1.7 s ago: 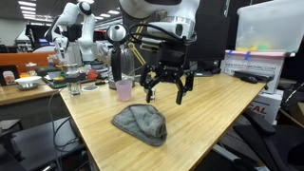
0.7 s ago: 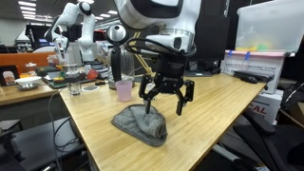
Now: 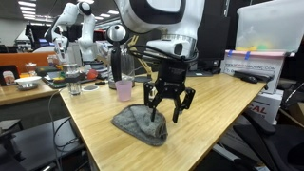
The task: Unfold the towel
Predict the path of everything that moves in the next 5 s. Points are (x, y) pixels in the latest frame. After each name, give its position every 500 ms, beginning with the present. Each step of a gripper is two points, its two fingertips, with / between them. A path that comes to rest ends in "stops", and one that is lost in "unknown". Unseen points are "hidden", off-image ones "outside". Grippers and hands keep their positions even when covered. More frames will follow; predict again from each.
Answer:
gripper: (153, 121)/(174, 122) (162, 123)/(168, 123) (164, 122)/(165, 122) (167, 118)/(168, 118) (170, 113)/(171, 113) (166, 110)/(167, 110) (147, 120)/(149, 120) (141, 116)/(155, 118) (135, 110)/(164, 115) (131, 114)/(163, 121) (126, 118)/(159, 127)

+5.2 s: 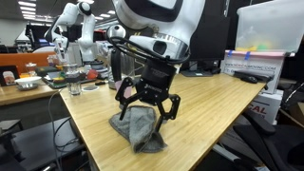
gray towel: (138, 128) (138, 128) (138, 129) (138, 129) (138, 129) (138, 129) (138, 129) (139, 128) (144, 125) (151, 120) (152, 120)
gripper: (123, 121)/(156, 131) (120, 124)/(153, 135) (121, 124)/(152, 136) (131, 131)/(146, 136) (133, 131)/(146, 135) (140, 132)/(141, 133) (144, 130)/(144, 130) (153, 110)/(154, 110) (163, 95)/(164, 95) (176, 87)/(177, 87) (174, 106)/(183, 106)

